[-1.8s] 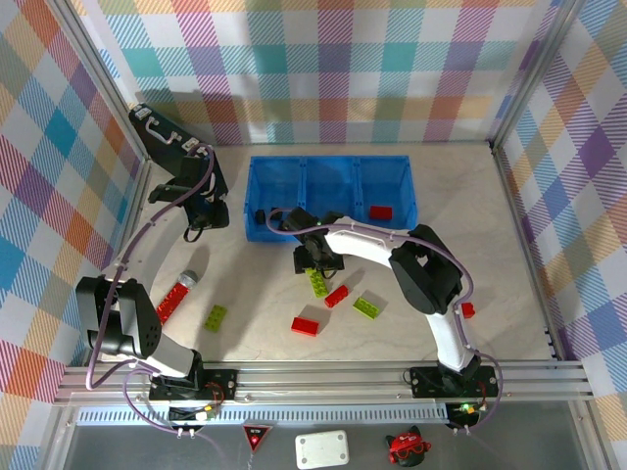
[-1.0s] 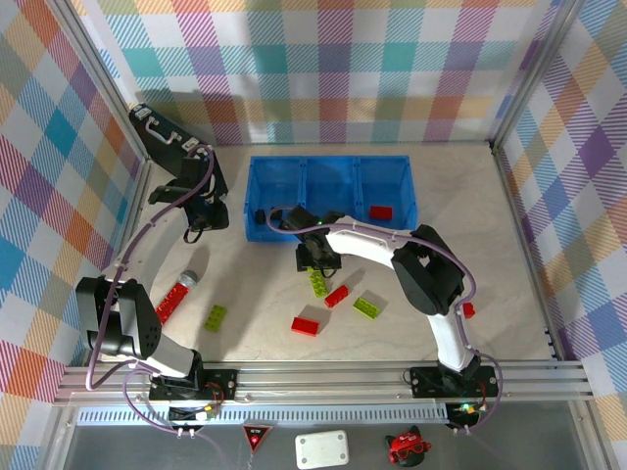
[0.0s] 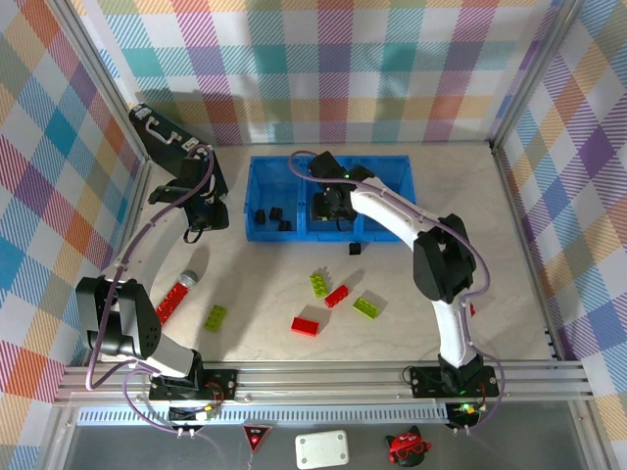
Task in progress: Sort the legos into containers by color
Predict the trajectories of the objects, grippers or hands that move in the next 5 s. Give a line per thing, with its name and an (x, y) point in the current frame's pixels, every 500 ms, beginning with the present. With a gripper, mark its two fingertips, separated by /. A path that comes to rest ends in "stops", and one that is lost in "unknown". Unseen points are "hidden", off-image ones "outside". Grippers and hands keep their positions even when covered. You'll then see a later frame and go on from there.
lime green lego brick: (216, 317) (216, 317) (216, 317) (216, 317) (216, 317) (216, 317) (216, 317) (216, 317) (216, 317) (223, 319) (229, 318)
robot's left gripper: (205, 222)/(219, 220) (205, 222)/(220, 221) (206, 223)/(220, 221) (206, 224)/(220, 222) (206, 224)/(220, 222) (210, 225)/(224, 223) (219, 243)/(235, 240) (208, 300)/(235, 290) (205, 318)/(235, 302) (216, 321)/(239, 308) (225, 322)/(239, 315)
robot's right gripper: (320, 215)/(340, 214) (317, 210)/(337, 209) (318, 207)/(337, 207) (318, 209)/(340, 209) (318, 197)/(340, 197) (325, 185)/(348, 186) (341, 211)/(364, 212) (343, 227)/(366, 227) stops

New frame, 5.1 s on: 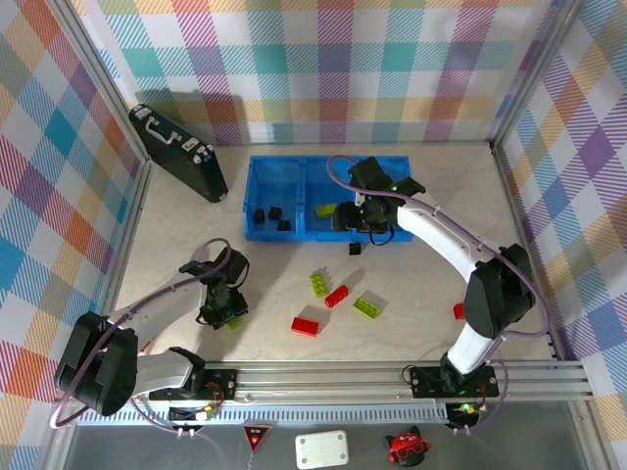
lime green lego brick: (230, 318) (230, 317) (243, 295) (281, 264) (315, 235) (341, 212) (340, 217) (344, 221) stops
robot's left gripper: (225, 321)/(238, 315) (227, 320)/(238, 315) (241, 295)/(251, 291) (279, 264)/(290, 262) (319, 230)/(329, 228) (337, 210)/(346, 209) (335, 218)/(346, 217) (335, 217)/(347, 216) (330, 208)/(342, 207) (293, 215)/(305, 213) (240, 223)/(253, 220)
robot's right gripper: (339, 226)/(362, 227) (339, 225)/(362, 226) (344, 229)/(367, 230) (368, 235)/(392, 237) (387, 236)/(412, 240) (397, 237)/(423, 242) (398, 237)/(424, 242) (396, 238)/(422, 242) (387, 241)/(410, 245) (363, 256)/(386, 256) (345, 274)/(367, 268)

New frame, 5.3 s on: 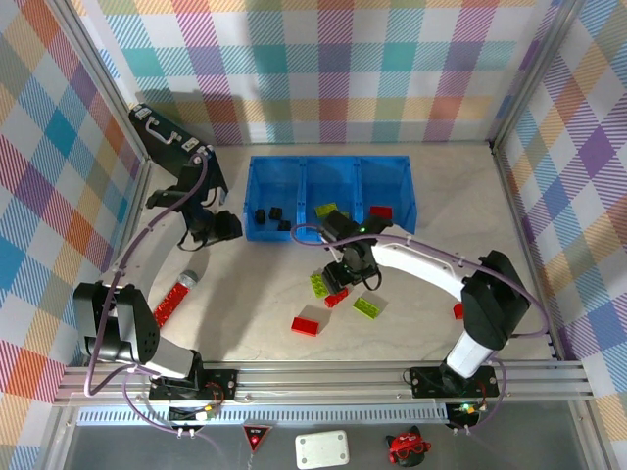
red lego brick: (336, 296) (336, 296) (336, 296) (335, 296) (334, 297) (338, 292) (358, 270) (387, 241) (382, 214) (385, 219) (383, 220)
robot's right gripper: (335, 287)/(356, 276) (326, 297)/(349, 281) (323, 307)/(347, 289) (325, 306)/(346, 291) (326, 305)/(345, 292) (330, 303)/(348, 290) (351, 274)/(372, 267) (379, 238)/(401, 237) (373, 212)/(395, 212) (375, 219)/(396, 220) (373, 218)/(395, 218)

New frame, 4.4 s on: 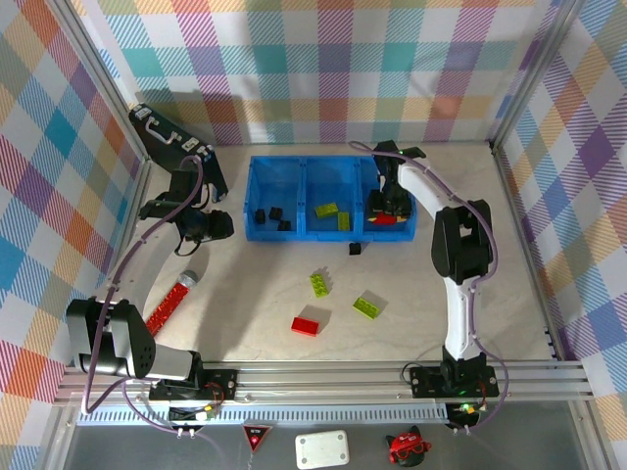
robot's right gripper: (375, 219)/(396, 219) (374, 217)/(395, 217) (373, 218)/(396, 218) (375, 208)/(399, 209) (373, 212)/(396, 212) (358, 239)/(379, 239) (350, 252)/(370, 251) (344, 247)/(362, 247) (346, 247)/(361, 246) stops

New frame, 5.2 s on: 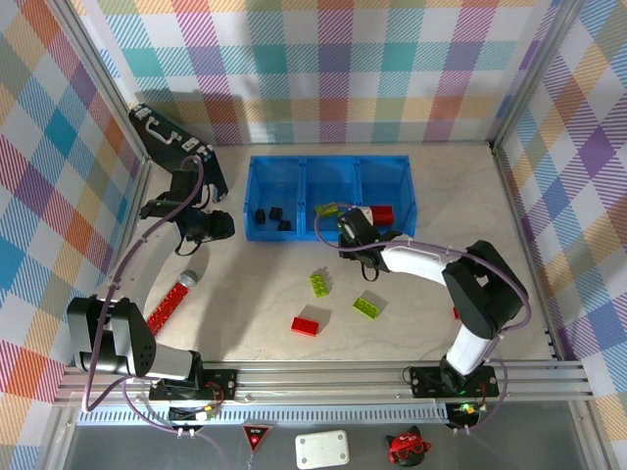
robot's left gripper: (214, 232)/(228, 230) (214, 232)/(228, 230) (214, 232)/(228, 230) (214, 232)/(228, 230) (214, 232)/(228, 230) (214, 232)/(228, 230) (214, 232)/(228, 229) (214, 232)/(228, 229) (216, 233)/(229, 229) (237, 241)/(251, 238) (249, 266)/(264, 263)
robot's right gripper: (346, 244)/(362, 243) (348, 253)/(362, 252) (349, 252)/(361, 251) (328, 250)/(340, 248) (290, 236)/(301, 233) (276, 219)/(288, 217) (278, 215)/(290, 214) (280, 217)/(296, 216) (284, 214)/(301, 213) (307, 228)/(324, 225) (314, 257)/(332, 253)

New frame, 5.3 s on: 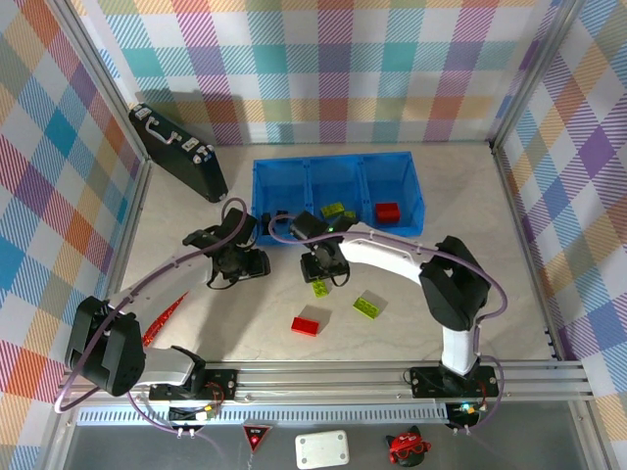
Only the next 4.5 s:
lime green lego brick: (318, 285) (318, 285) (318, 285) (319, 286) (324, 272) (321, 248) (314, 236) (314, 222) (327, 203) (327, 205)
robot's right gripper: (312, 276)/(330, 271) (311, 289)/(327, 285) (313, 291)/(327, 288) (315, 291)/(326, 288) (319, 278)/(331, 275) (319, 249)/(330, 248) (308, 239)/(319, 238) (308, 225)/(318, 224) (330, 201)/(340, 201) (322, 208)/(333, 209)

